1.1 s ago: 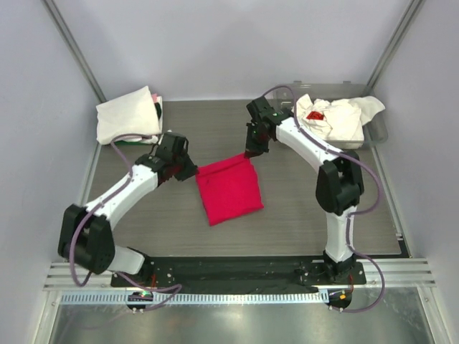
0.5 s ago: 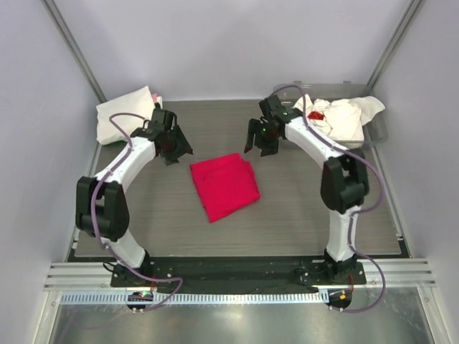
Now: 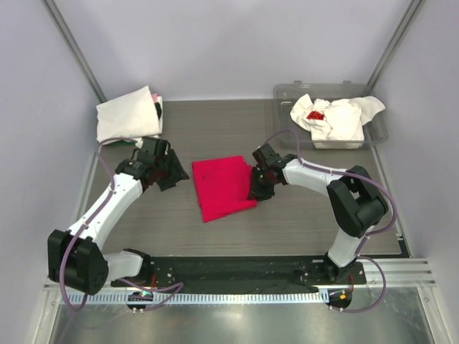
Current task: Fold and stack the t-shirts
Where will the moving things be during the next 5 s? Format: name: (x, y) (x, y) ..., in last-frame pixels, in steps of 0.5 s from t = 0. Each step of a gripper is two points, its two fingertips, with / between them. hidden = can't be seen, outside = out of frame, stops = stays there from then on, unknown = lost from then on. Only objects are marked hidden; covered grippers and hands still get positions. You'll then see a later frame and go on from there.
red folded t-shirt: (224, 188) (223, 189) (223, 189) (226, 191) (233, 197) (248, 202) (248, 202) (247, 202) (210, 182) (166, 152) (148, 125)
robot's left gripper: (176, 184)/(188, 177) (180, 188)/(190, 182) (206, 202)/(213, 198) (207, 211)/(211, 209) (203, 222)/(207, 219) (190, 203)/(211, 195) (206, 199)/(223, 190) (220, 194)/(220, 194) (191, 162)/(192, 162) (158, 132)/(158, 132) (142, 106)/(142, 106)
robot's right gripper: (248, 199)/(254, 200) (240, 183)/(250, 184) (237, 205)/(239, 206) (245, 210)/(247, 210) (260, 211)/(267, 212) (274, 211)/(289, 213) (271, 208)/(286, 210) stops

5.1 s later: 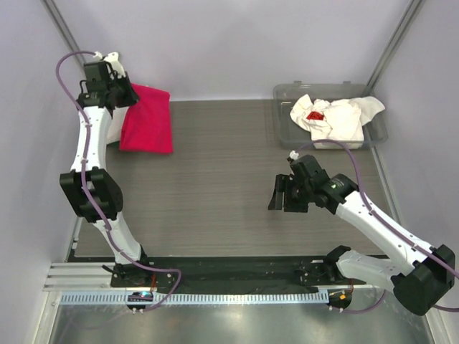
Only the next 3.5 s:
red folded t-shirt: (146, 119) (141, 108) (138, 108) (136, 111) stops
robot's left gripper: (138, 98)/(139, 98) (133, 88)/(133, 88) (129, 86)/(129, 86) (122, 91)/(122, 91) (116, 91)/(117, 91) (98, 103)/(118, 94) (87, 91)/(110, 79) (118, 142)/(140, 128)
robot's right gripper: (269, 208)/(284, 209) (265, 207)/(280, 208) (263, 206)/(277, 207) (259, 206)/(273, 207) (254, 206)/(268, 207) (252, 204)/(266, 206) (253, 199)/(267, 200) (260, 197)/(274, 198)

